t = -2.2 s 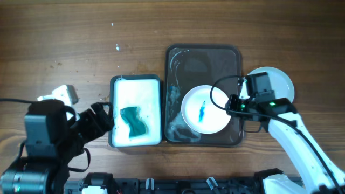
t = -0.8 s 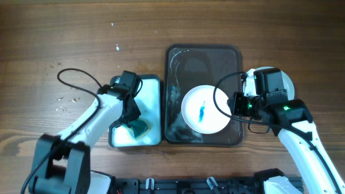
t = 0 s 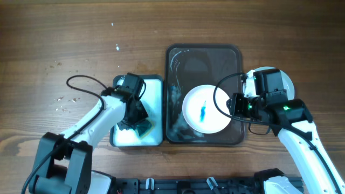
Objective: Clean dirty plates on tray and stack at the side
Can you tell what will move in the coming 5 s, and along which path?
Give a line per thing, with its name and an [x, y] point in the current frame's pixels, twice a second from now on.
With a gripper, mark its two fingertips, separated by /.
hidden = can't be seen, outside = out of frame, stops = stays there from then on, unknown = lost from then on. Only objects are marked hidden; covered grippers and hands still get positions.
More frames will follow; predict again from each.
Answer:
green and yellow sponge: [142, 127] [144, 109] [192, 105] [204, 111] [191, 114] [194, 114] [202, 113] [209, 112] [208, 116] [172, 111] [133, 108]
white plate: [208, 109] [208, 109] [204, 106] [204, 105] [201, 105] [201, 104] [203, 104] [205, 104] [205, 106] [202, 106] [188, 103]
robot's left gripper: [134, 124]/[141, 121] [139, 101]/[139, 101] [189, 95]/[189, 95] [214, 107]/[214, 107] [182, 111]/[182, 111] [223, 114]/[223, 114] [197, 114]/[197, 114] [206, 101]/[206, 101] [216, 114]/[216, 114] [175, 97]/[175, 97] [125, 106]/[129, 105]
robot's right gripper: [228, 103]/[238, 105] [232, 101]/[241, 103] [227, 109]/[227, 109] [227, 109]/[227, 109] [223, 110]/[224, 110] [227, 111]/[227, 111] [227, 111]/[227, 111] [226, 111]/[226, 111] [226, 112]/[226, 112] [230, 111]/[230, 111] [216, 101]/[216, 101]

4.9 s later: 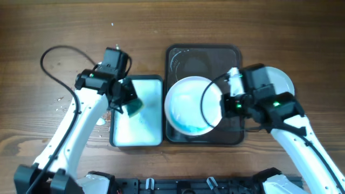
green and yellow sponge: [133, 106] [131, 114] stops
white plate: [194, 106] [165, 92] [143, 89] [146, 93] [147, 94] [148, 94] [153, 92] [190, 78] [253, 78] [270, 90] [269, 89]
robot's left gripper: [126, 99]/[126, 99] [101, 103]/[127, 89] [77, 110]/[104, 94] stops
robot's right gripper: [221, 103]/[221, 103] [189, 81]/[189, 81] [164, 81]/[164, 81] [160, 84]/[160, 83] [160, 83]/[160, 83] [160, 83]/[160, 83] [160, 83]/[160, 83] [201, 73]/[201, 73] [304, 87]/[304, 87] [266, 79]/[285, 92] [219, 109]/[242, 105]

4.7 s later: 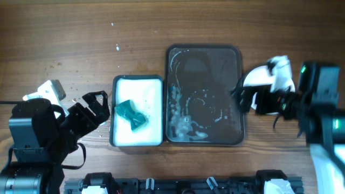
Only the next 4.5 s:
robot's left gripper: [78, 110]/[104, 94] [78, 110]/[104, 94] [78, 110]/[104, 94] [78, 110]/[104, 94] [73, 107]/[100, 91] [100, 104]/[124, 106] [108, 104]/[130, 106] stops
robot's right gripper: [230, 95]/[254, 91] [227, 92]/[254, 87] [234, 108]/[262, 100] [230, 106]/[257, 98] stops

